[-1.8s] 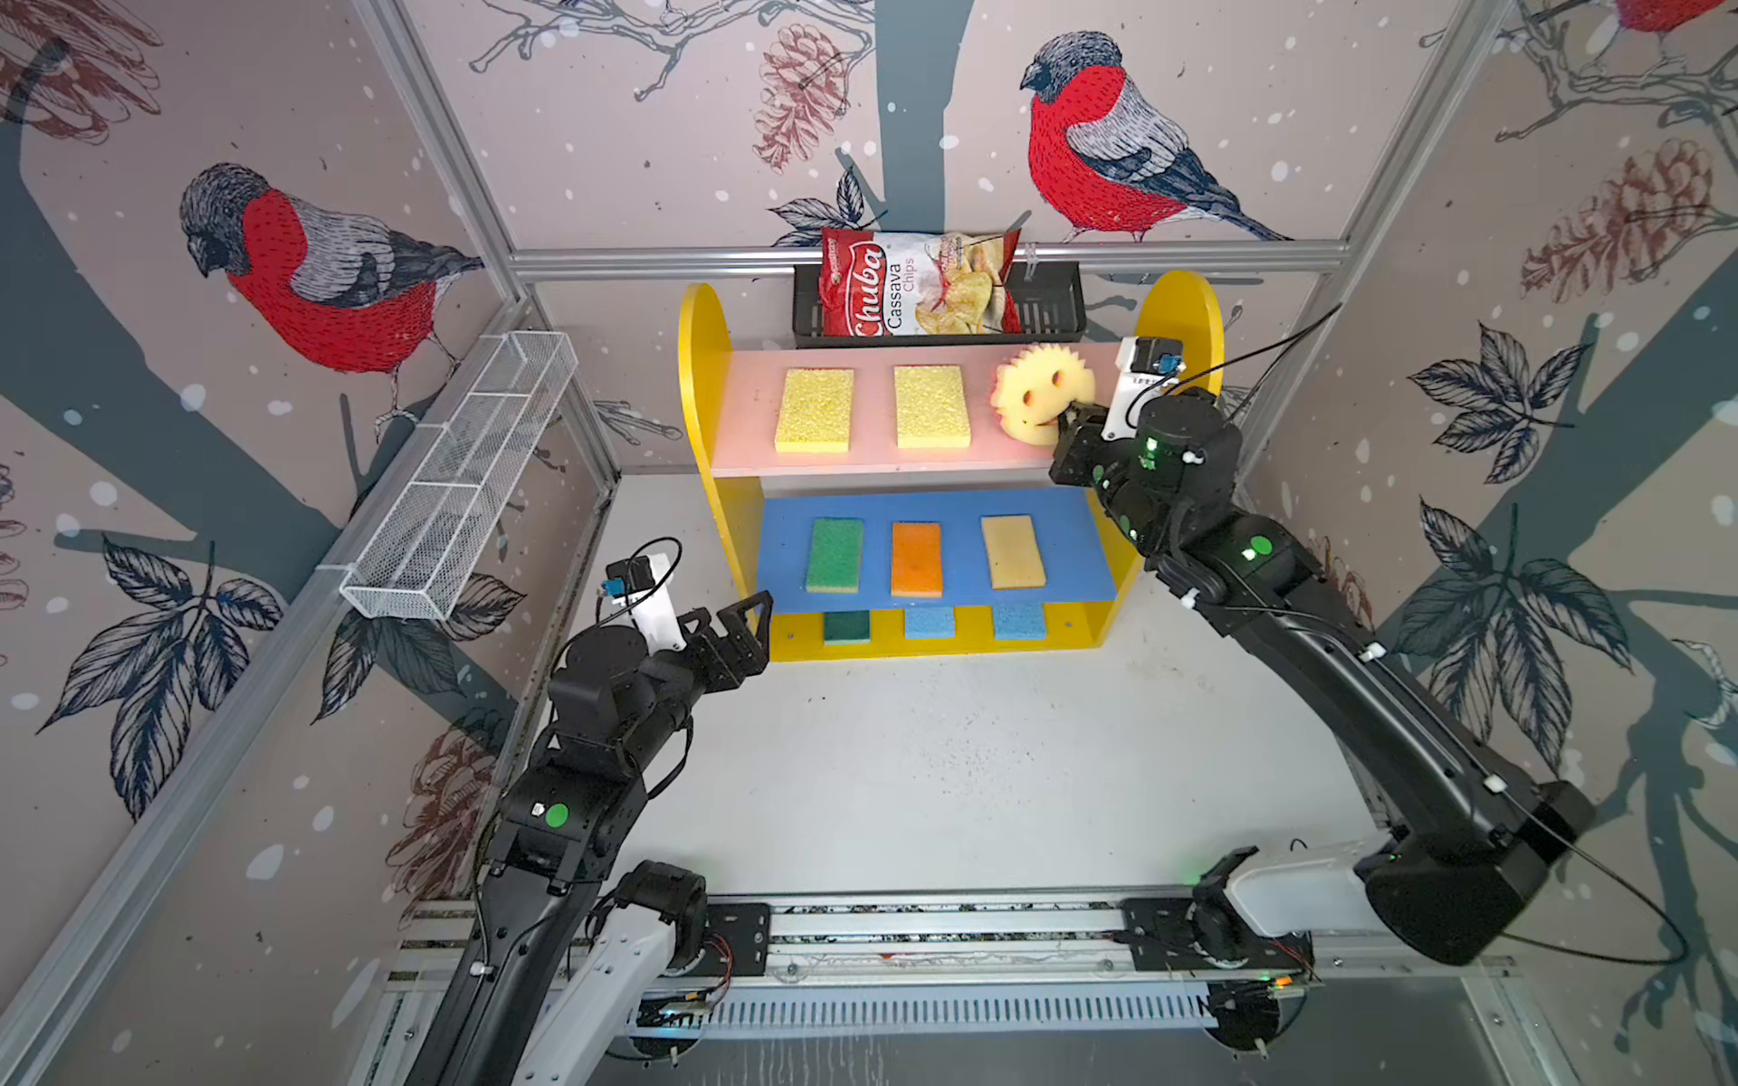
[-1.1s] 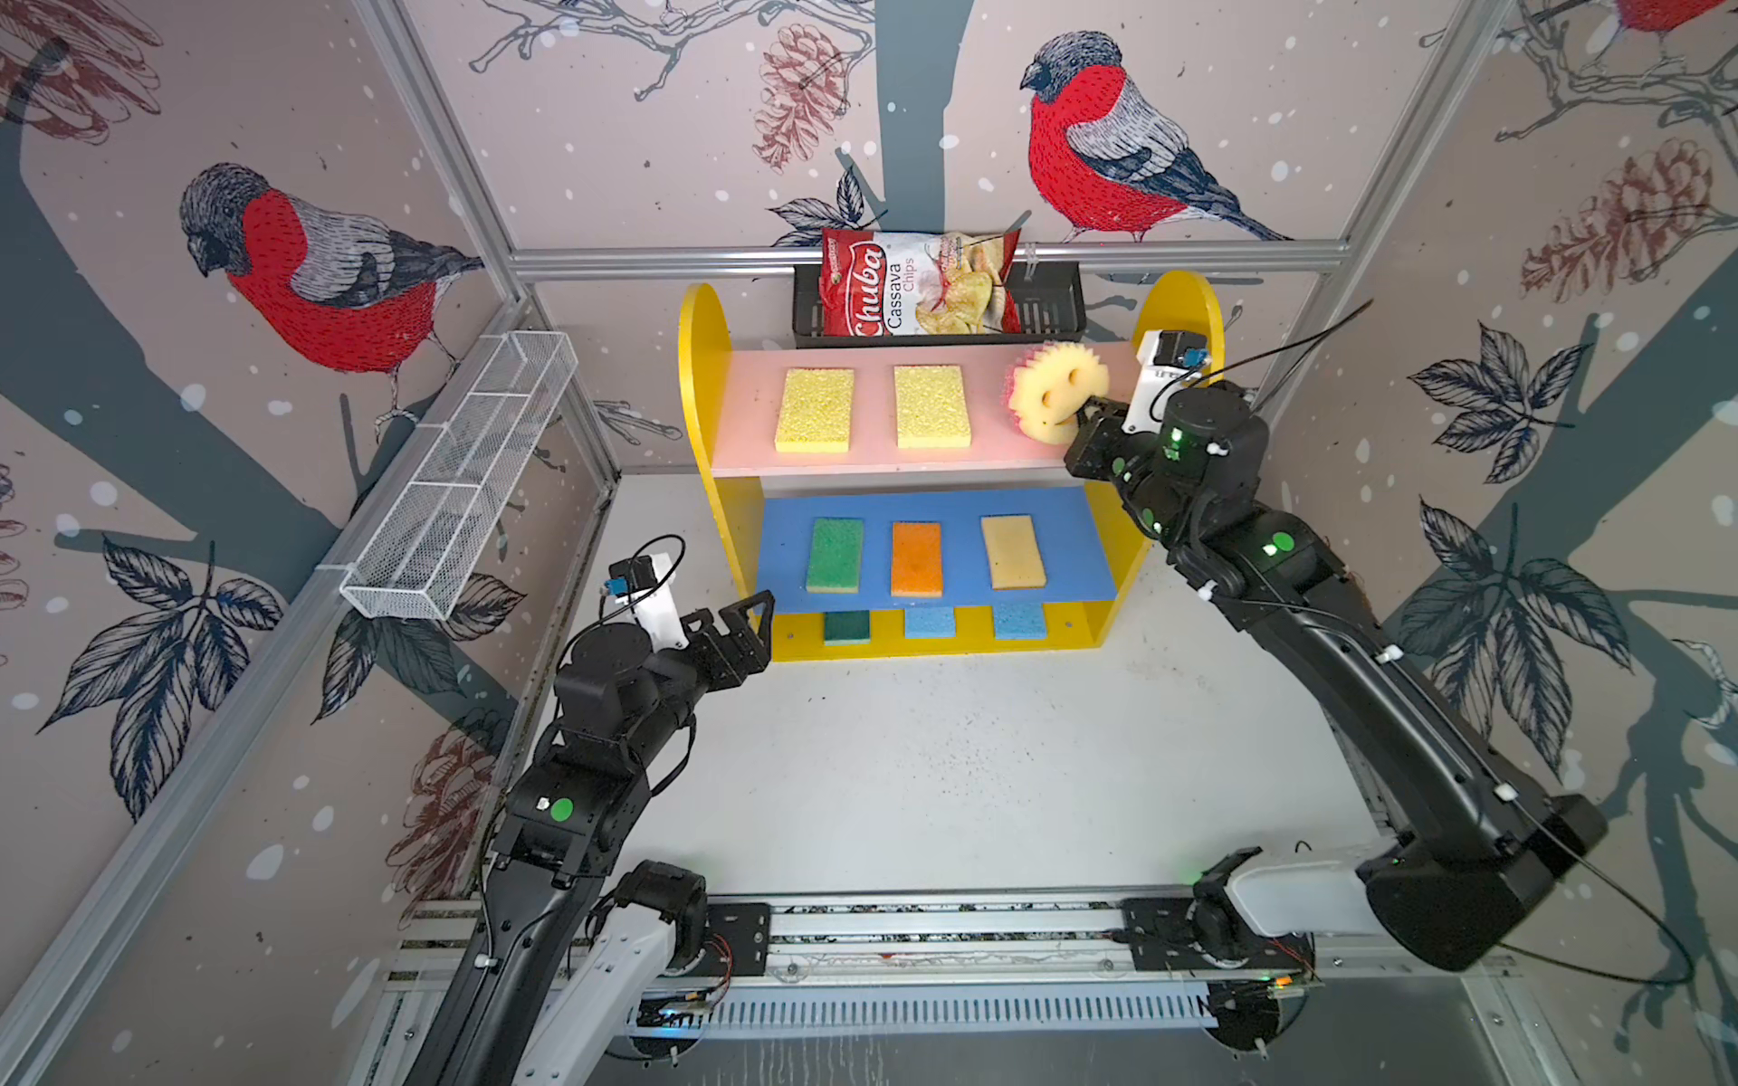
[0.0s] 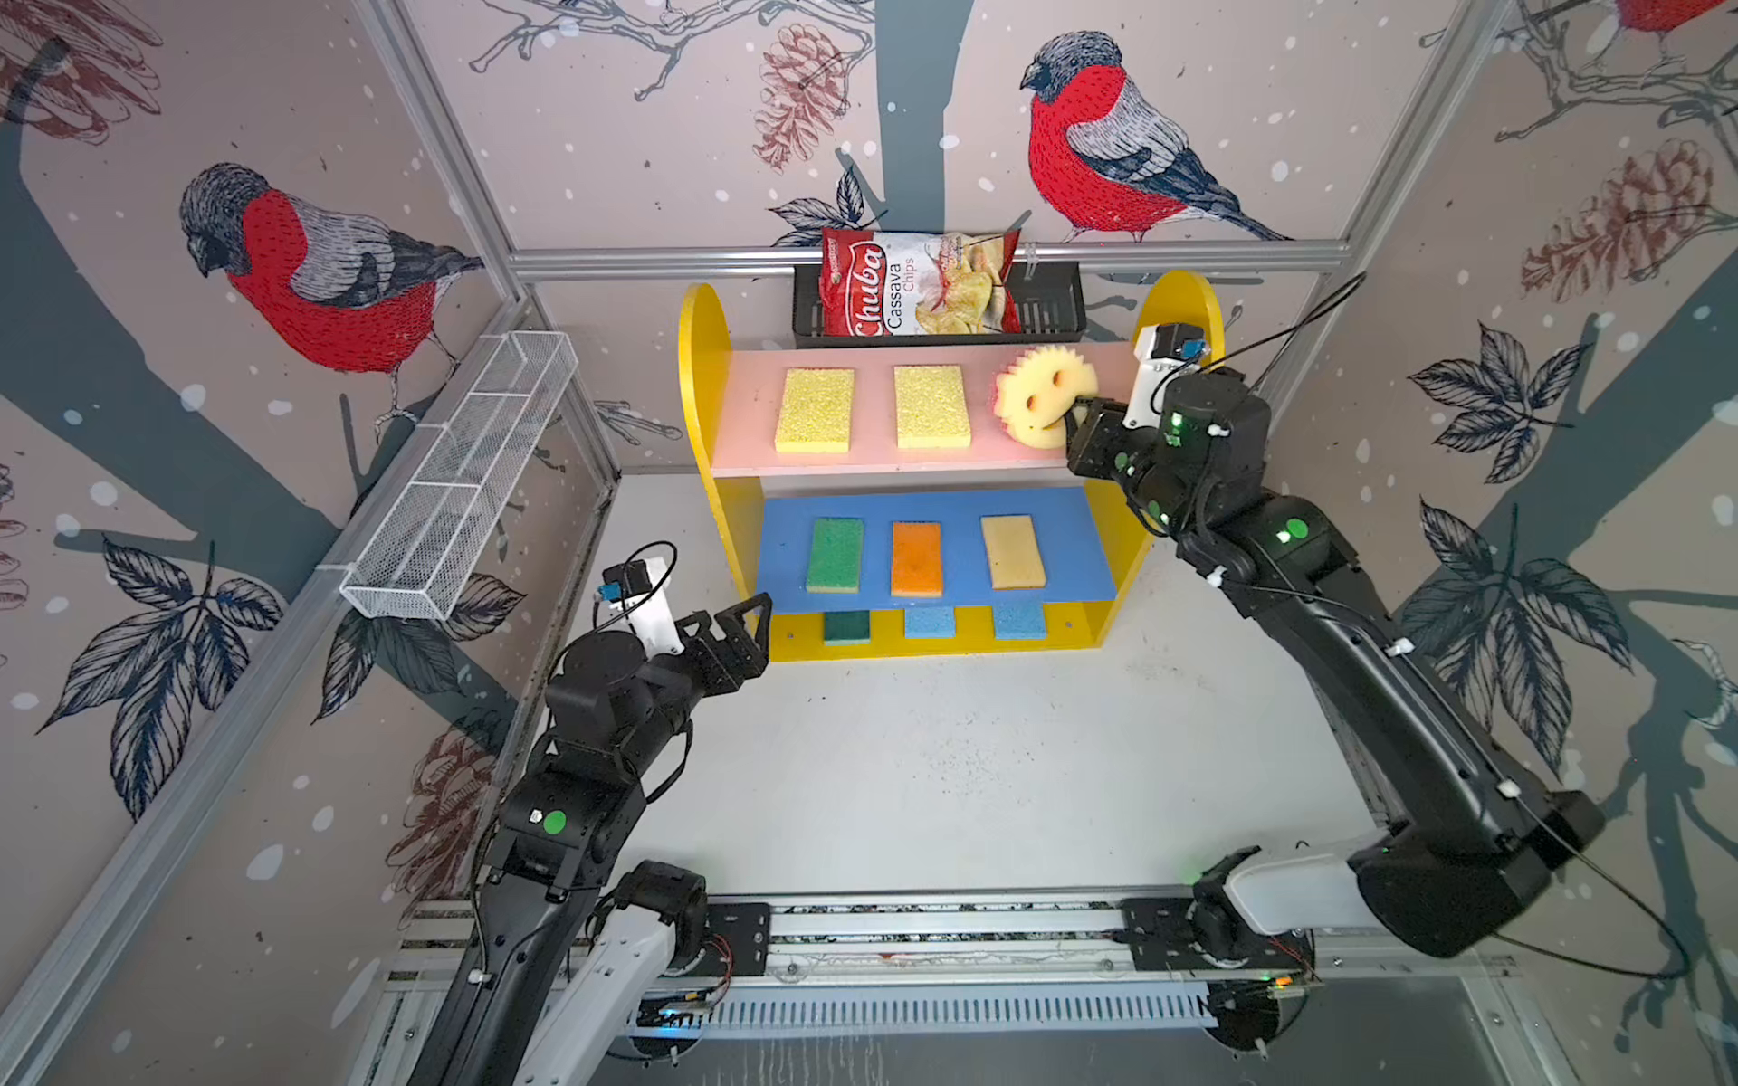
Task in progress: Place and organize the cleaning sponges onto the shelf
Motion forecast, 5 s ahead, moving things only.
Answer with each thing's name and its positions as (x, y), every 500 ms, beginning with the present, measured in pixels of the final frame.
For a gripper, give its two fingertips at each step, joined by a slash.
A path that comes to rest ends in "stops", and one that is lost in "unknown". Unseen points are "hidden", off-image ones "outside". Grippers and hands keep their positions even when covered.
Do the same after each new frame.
round yellow and pink smiley sponge: (1046, 396) (1047, 405) (1048, 414) (957, 485) (912, 528) (931, 541) (943, 544) (946, 548) (961, 555) (981, 526) (1081, 430)
robot's left gripper: (711, 613)/(769, 598) (712, 613)/(769, 598) (727, 608)/(783, 596) (804, 579)/(850, 594) (871, 544)/(941, 569) (909, 516)/(943, 527) (929, 517)/(936, 520) (945, 526)/(952, 530) (954, 531)/(961, 534) (916, 512)/(975, 541) (860, 484)/(927, 499)
robot's right gripper: (1067, 401)/(1096, 406) (1080, 388)/(1092, 390) (1094, 405)/(1096, 406) (972, 489)/(974, 488) (931, 522)/(933, 521) (948, 534)/(950, 533) (974, 536)/(1010, 514) (1024, 505)/(1032, 482) (971, 545)/(970, 514) (984, 514)/(984, 511) (1110, 394)/(1113, 395)

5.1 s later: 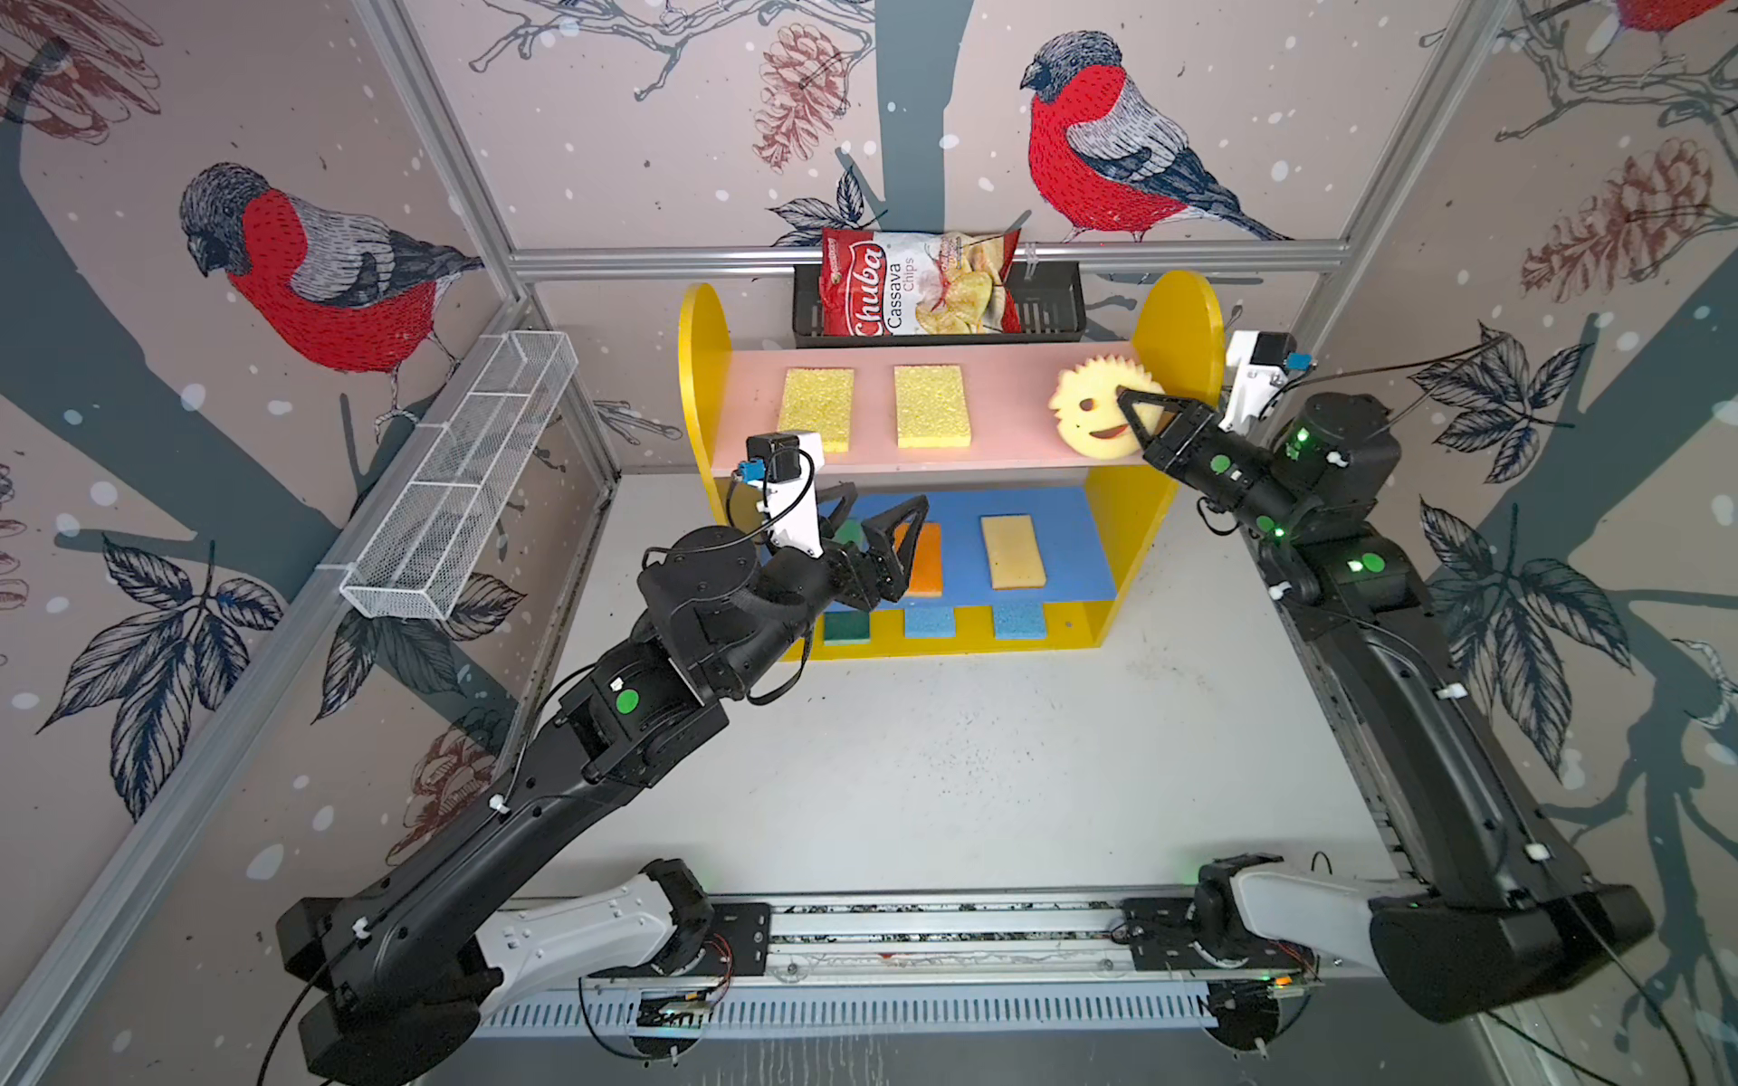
round yellow and pink smiley sponge: (1105, 407) (1135, 383) (1094, 377) (1048, 388) (1054, 387) (1058, 393) (1054, 405) stops
robot's left gripper: (857, 487)/(924, 502) (875, 483)/(944, 500) (891, 451)/(963, 470) (792, 436)/(871, 445) (782, 430)/(862, 439) (798, 425)/(876, 437) (825, 421)/(901, 435) (834, 415)/(910, 428) (806, 419)/(883, 429) (772, 456)/(849, 456) (788, 460)/(864, 460)
robot's right gripper: (1122, 396)/(1125, 398) (1153, 376)/(1155, 379) (1113, 370)/(1116, 373) (1060, 380)/(1073, 391) (1065, 372)/(1093, 397) (1067, 366)/(1104, 399) (1076, 374)/(1116, 408) (1073, 372)/(1114, 404) (1099, 411)/(1139, 440) (1069, 464)/(1071, 465) (1050, 471)/(1051, 471)

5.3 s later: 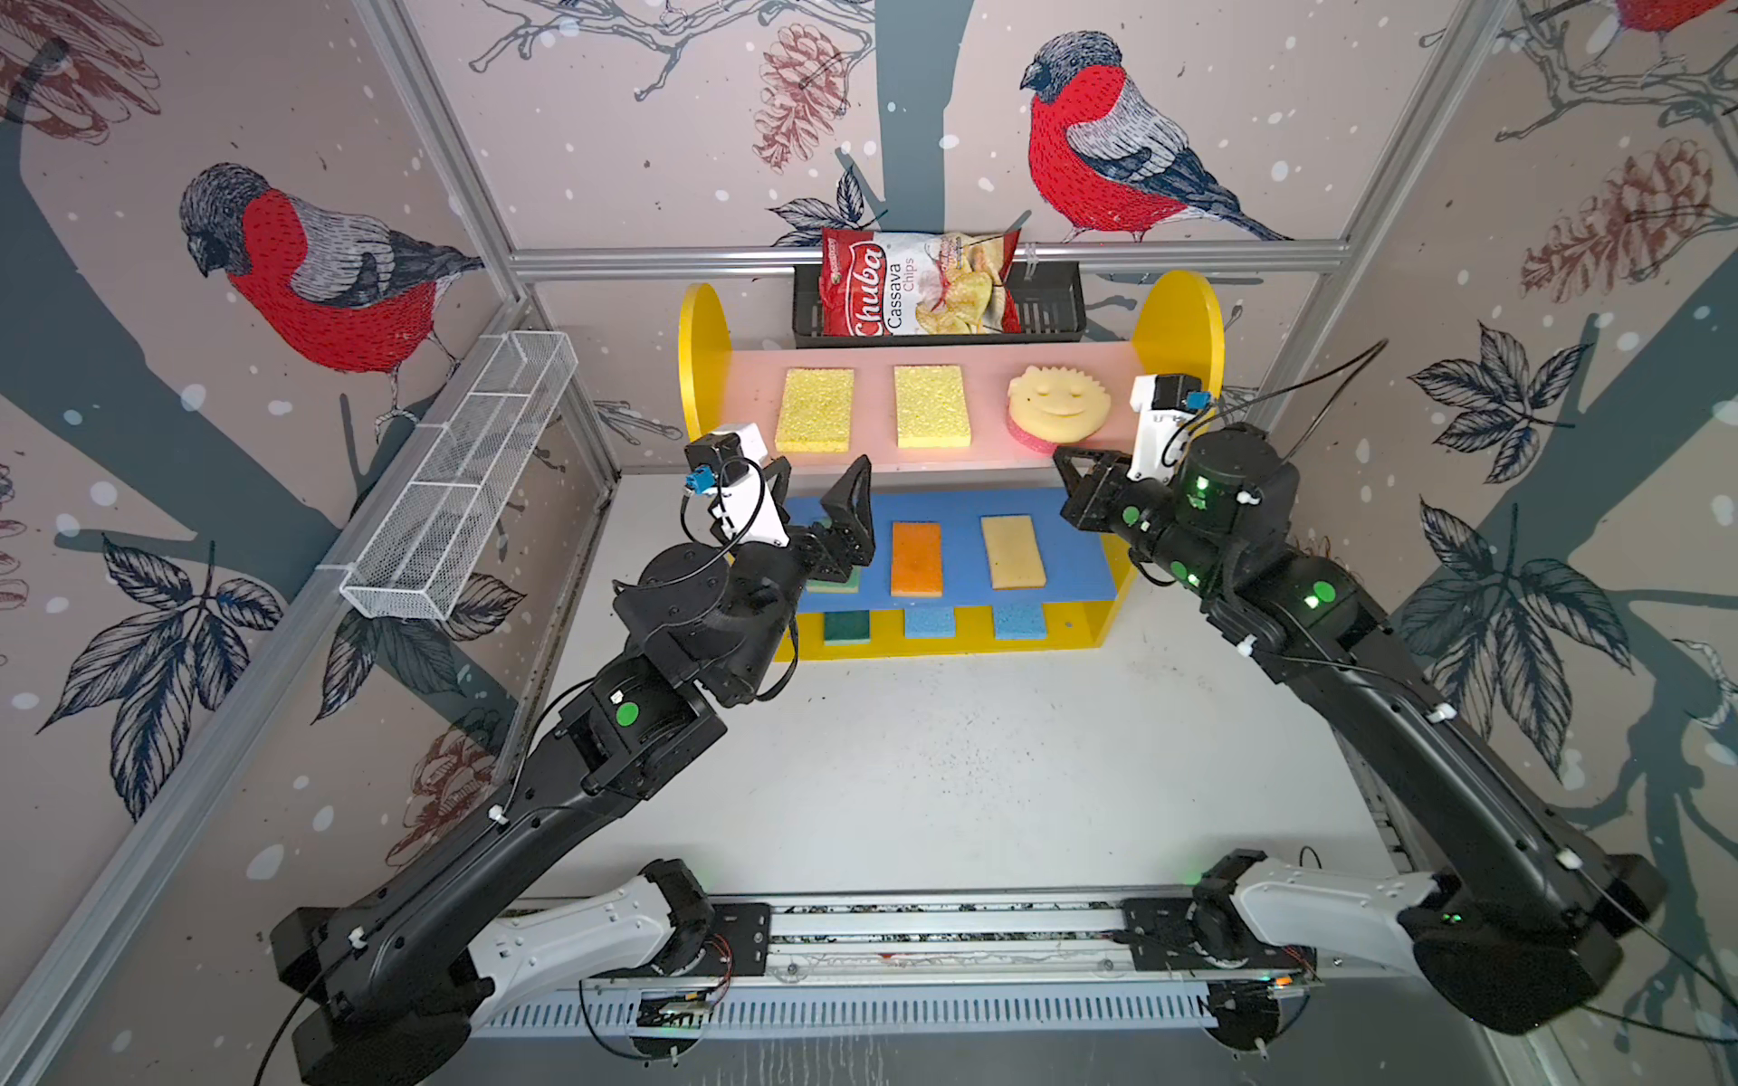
robot's left gripper: (790, 460)/(867, 461) (793, 460)/(870, 461) (795, 459)/(872, 461) (786, 457)/(864, 456) (749, 458)/(825, 450) (738, 476)/(816, 466) (695, 540)/(784, 521) (677, 567)/(761, 541) (686, 590)/(762, 565) stops
robot's right gripper: (1057, 450)/(1060, 450) (1059, 434)/(1061, 434) (1075, 433)/(1078, 434) (1046, 448)/(1049, 449) (1012, 454)/(1015, 454) (992, 462)/(1004, 462) (1036, 495)/(1105, 493) (1062, 546)/(1102, 543) (979, 621)/(980, 621) (932, 621)/(933, 621) (920, 605)/(921, 605)

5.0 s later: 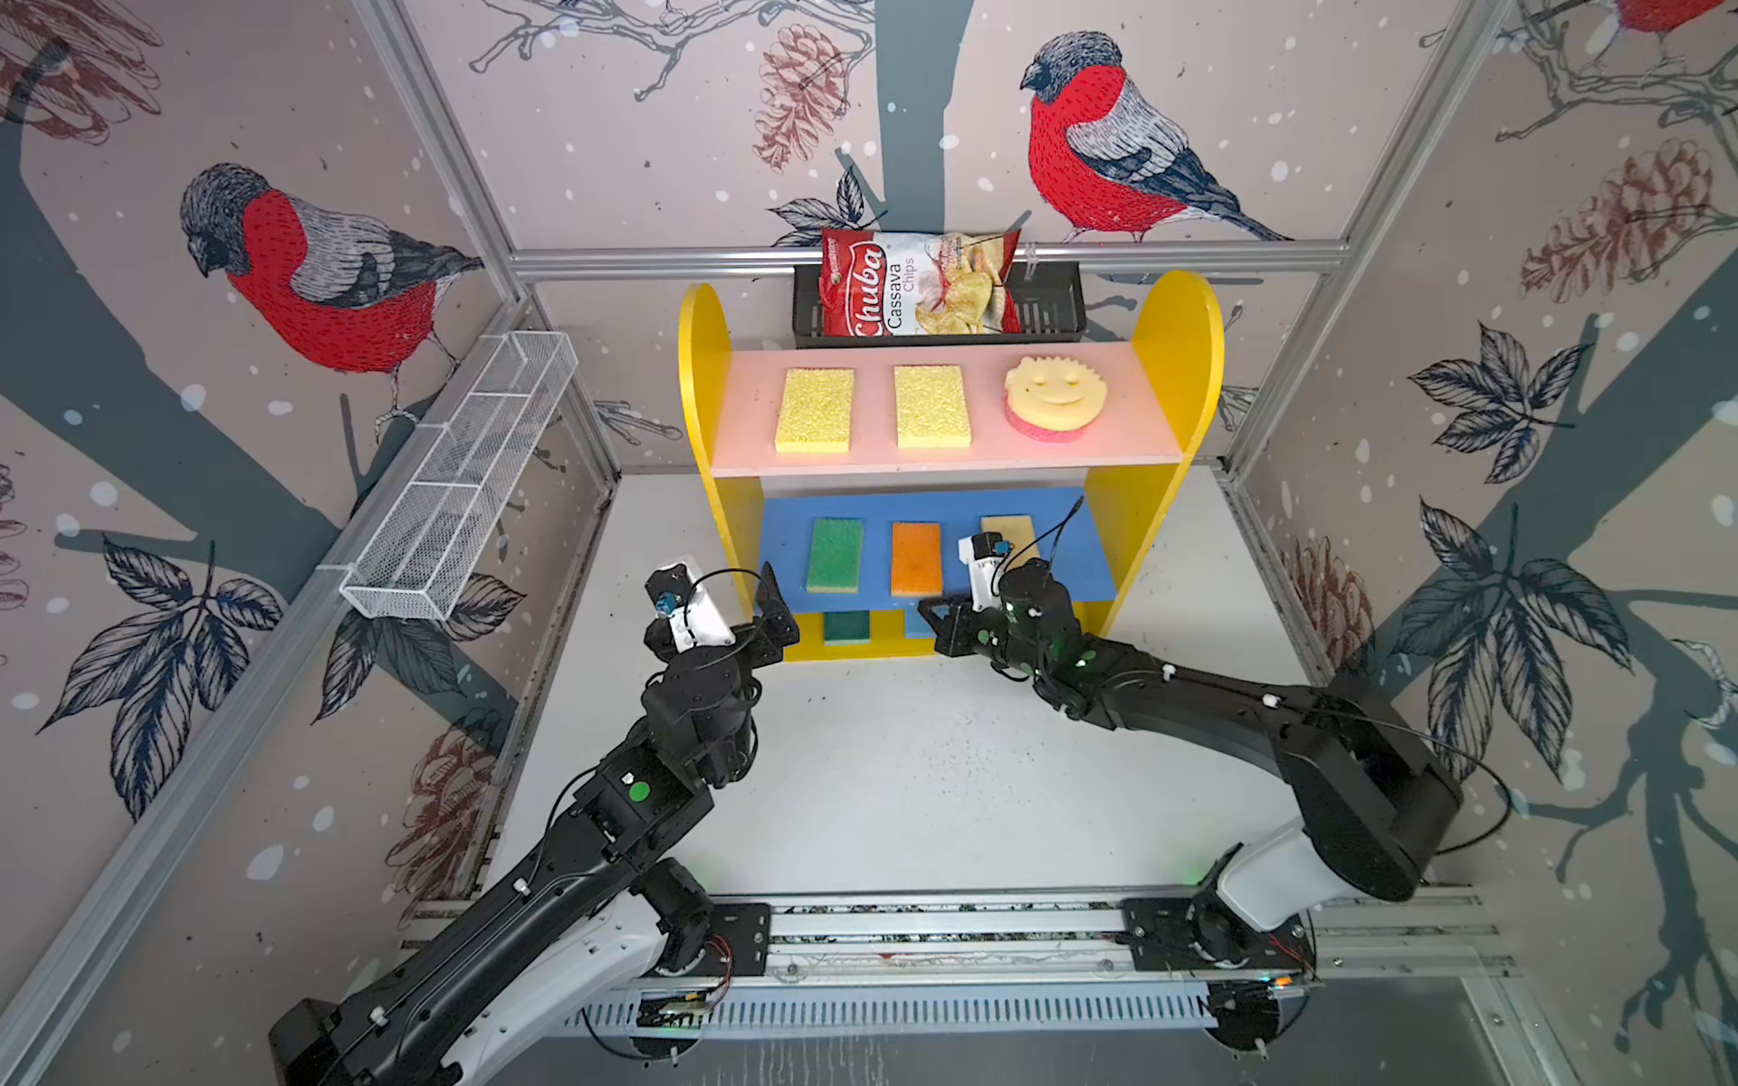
robot's left gripper: (690, 588)/(766, 566) (693, 587)/(770, 567) (696, 587)/(773, 567) (695, 587)/(772, 567) (656, 620)/(733, 586) (662, 635)/(738, 605) (672, 646)/(750, 622) (664, 654)/(740, 635) (655, 615)/(724, 593) (643, 640)/(714, 620) (643, 629)/(711, 610)
robot's right gripper: (920, 605)/(921, 605) (921, 599)/(921, 599) (923, 591)/(924, 591) (934, 589)/(935, 589) (1050, 584)/(1113, 590) (1180, 614)/(1235, 656) (1166, 610)/(1225, 650) (1108, 630)/(1179, 632) (1139, 633)/(1210, 642) (1141, 610)/(1209, 622) (1156, 614)/(1223, 629)

